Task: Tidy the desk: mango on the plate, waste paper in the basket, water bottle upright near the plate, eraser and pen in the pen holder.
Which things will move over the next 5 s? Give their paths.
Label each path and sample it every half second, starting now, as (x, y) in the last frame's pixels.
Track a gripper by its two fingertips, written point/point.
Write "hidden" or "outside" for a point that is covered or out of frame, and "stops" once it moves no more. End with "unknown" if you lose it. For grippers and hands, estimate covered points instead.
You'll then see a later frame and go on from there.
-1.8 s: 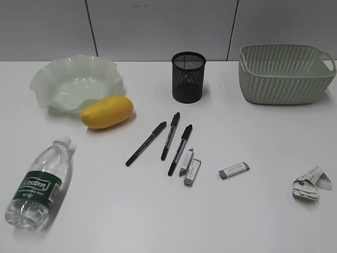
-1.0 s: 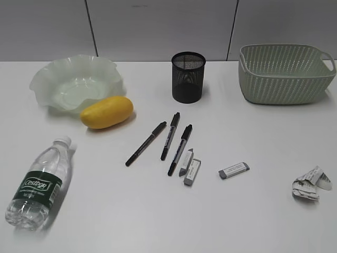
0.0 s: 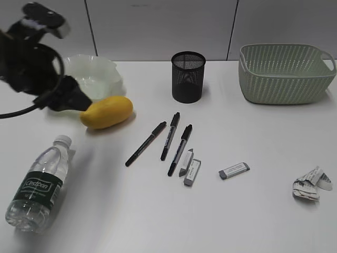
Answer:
yellow mango: (107, 112) (107, 112) (106, 111) (107, 111) (108, 109) (109, 108) (110, 110) (107, 106) (105, 100) stops
pale green wavy plate: (77, 83) (77, 83) (77, 83) (77, 83) (76, 83) (76, 82) (75, 82) (73, 80) (68, 78) stops
robot's left gripper: (66, 89)/(86, 104) (103, 104)/(116, 121) (103, 106)/(115, 124) (106, 100)/(118, 115) (108, 101)/(120, 117) (112, 98)/(123, 114) (110, 112)/(122, 126) (111, 99)/(122, 113) (115, 73)/(130, 93) (109, 86)/(125, 103) (105, 93)/(123, 106)

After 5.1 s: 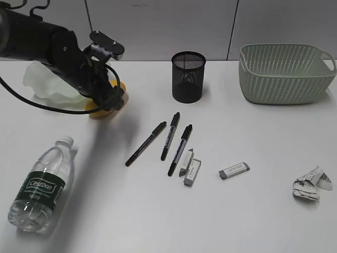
yellow mango: (106, 99) (106, 99) (106, 99) (109, 97) (111, 98) (90, 53) (79, 62) (83, 91) (91, 96) (94, 101) (94, 101)
pale green wavy plate: (67, 76) (67, 76) (67, 76) (67, 76) (67, 75) (67, 75) (67, 75) (74, 84) (79, 89) stops
robot's left gripper: (100, 92)/(119, 105) (96, 85)/(115, 97) (96, 91)/(116, 102) (98, 99)/(117, 109) (98, 101)/(116, 109) (85, 43)/(106, 51) (66, 67)/(86, 72) (70, 94)/(90, 100) (78, 97)/(98, 104) (69, 67)/(96, 75) outside/(8, 77)

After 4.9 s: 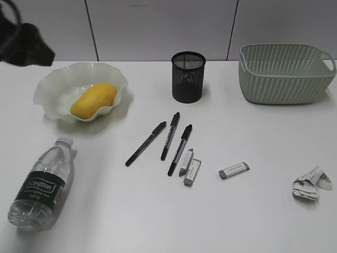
crumpled waste paper: (311, 184) (311, 184) (311, 184) (311, 183) (309, 176) (301, 143) (293, 101) (284, 60) (272, 76) (275, 81) (275, 79)
robot's left gripper: (16, 53)/(45, 59) outside stops
robot's right gripper: outside outside outside outside (301, 179)/(332, 181) (311, 170)/(313, 170) (325, 67)/(326, 67) (283, 43)/(298, 42) (314, 55)/outside outside outside

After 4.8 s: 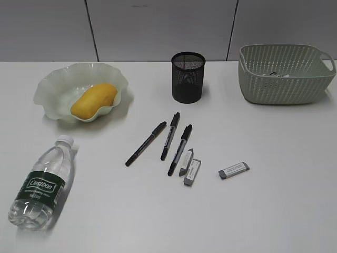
water bottle with green label: (42, 184) (42, 184) (42, 185) (42, 186) (42, 158) (34, 134) (55, 123) (57, 126) stops
robot's left gripper: outside outside (18, 135)/(48, 138) (41, 160)/(72, 163) (43, 135)/(63, 137) (14, 109)/(35, 112) (43, 101)/(62, 105) (39, 111)/(62, 117) (32, 94)/(57, 101) outside/(7, 77) outside

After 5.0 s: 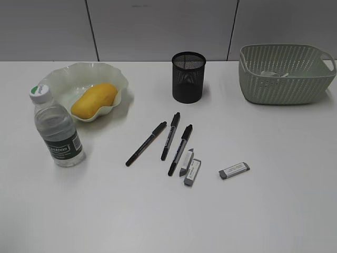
black marker pen: (180, 150) (180, 150) (180, 150) (180, 150) (181, 150) (184, 151) (194, 58) (187, 16) (193, 33) (190, 67) (188, 79)
grey and white eraser: (186, 162) (186, 162) (186, 162) (186, 162) (186, 162) (186, 162) (205, 159) stops
grey and white eraser: (193, 172) (193, 172) (193, 172) (193, 172) (193, 172) (193, 172) (211, 173) stops
robot's right gripper: outside outside (300, 127)/(315, 126) (191, 112)/(205, 114) (179, 128)/(193, 130) (181, 137)/(190, 138) (190, 46)/(197, 45) outside (188, 4)/(194, 3) (190, 13)/(209, 10) (269, 44)/(291, 36)

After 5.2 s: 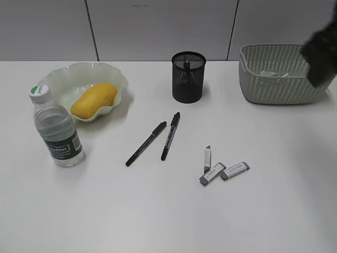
black marker pen: (146, 144) (146, 144) (146, 144) (146, 144) (147, 142) (148, 140) (148, 139) hidden (188, 54) (185, 69) (183, 73)
robot's left gripper: outside outside (20, 76)/(44, 82) (136, 107)/(153, 117) (144, 120)/(157, 130) (150, 130)/(154, 133) (168, 79)/(171, 80) outside (194, 13)/(197, 14) (181, 22)/(200, 24) (80, 32)/(87, 35)
robot's right gripper: (321, 84)/outside outside stops

